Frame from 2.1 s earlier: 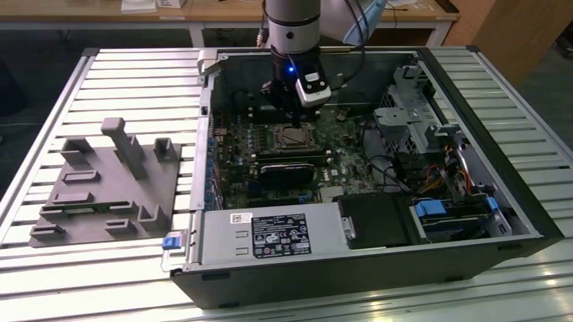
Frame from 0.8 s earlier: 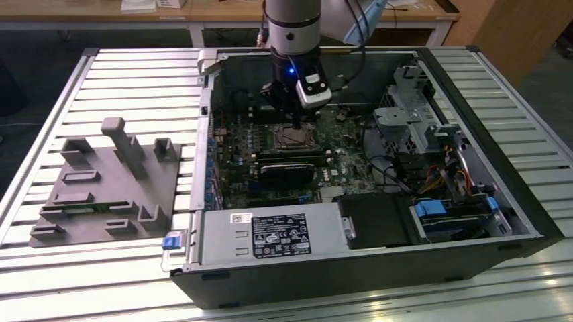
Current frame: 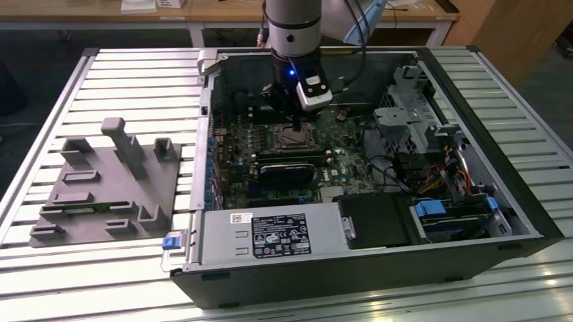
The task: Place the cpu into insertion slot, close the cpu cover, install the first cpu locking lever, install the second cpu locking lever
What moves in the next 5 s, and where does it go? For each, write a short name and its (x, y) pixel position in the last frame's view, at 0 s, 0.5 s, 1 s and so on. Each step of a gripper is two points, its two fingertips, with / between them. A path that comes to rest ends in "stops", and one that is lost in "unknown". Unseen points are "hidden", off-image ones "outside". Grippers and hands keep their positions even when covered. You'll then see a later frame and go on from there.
gripper: (298, 132)/(298, 132) (299, 133)/(298, 133) (299, 135)/(299, 135) (300, 138)/(299, 138) (300, 137)/(299, 137) (300, 137)/(300, 137) (300, 139)/(300, 139) (301, 143)/(301, 143) (300, 144)/(300, 144) stops

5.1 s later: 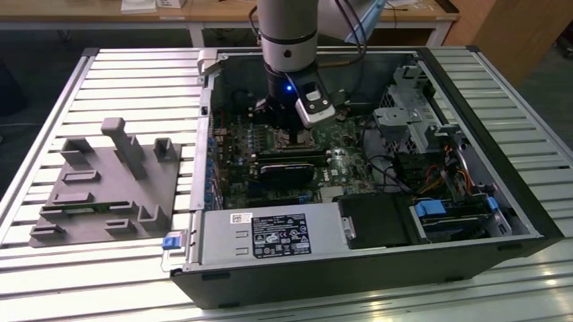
gripper: (295, 145)/(295, 145) (293, 147)/(292, 147) (291, 147)/(291, 147) (291, 147)/(291, 147) (291, 147)/(290, 147) (290, 150)/(289, 150) (288, 151)/(288, 151) (286, 150)/(286, 150) (284, 150)/(284, 150) stops

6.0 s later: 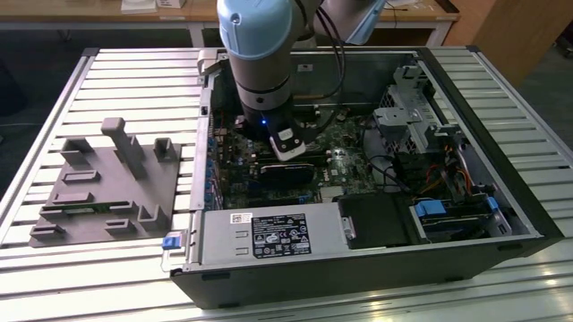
gripper: (275, 151)/(275, 151) (273, 150)/(273, 150) (273, 149)/(273, 149) (273, 148)/(273, 148) (273, 143)/(273, 143) (273, 137)/(273, 137) (274, 133)/(273, 133) (276, 130)/(276, 130) (280, 132)/(280, 132) (285, 133)/(285, 133) (288, 133)/(288, 133)

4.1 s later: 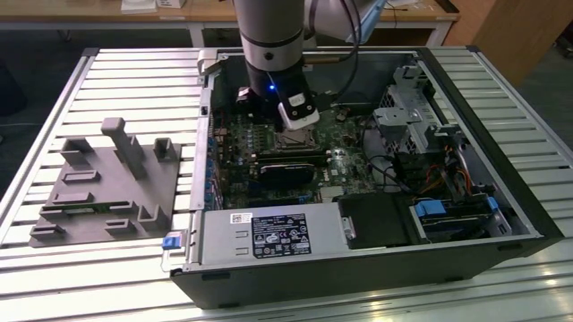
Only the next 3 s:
gripper: (281, 132)/(281, 132) (286, 133)/(286, 133) (288, 134)/(288, 134) (289, 135)/(288, 135) (290, 135)/(290, 135) (292, 137)/(291, 137) (293, 139)/(293, 139)

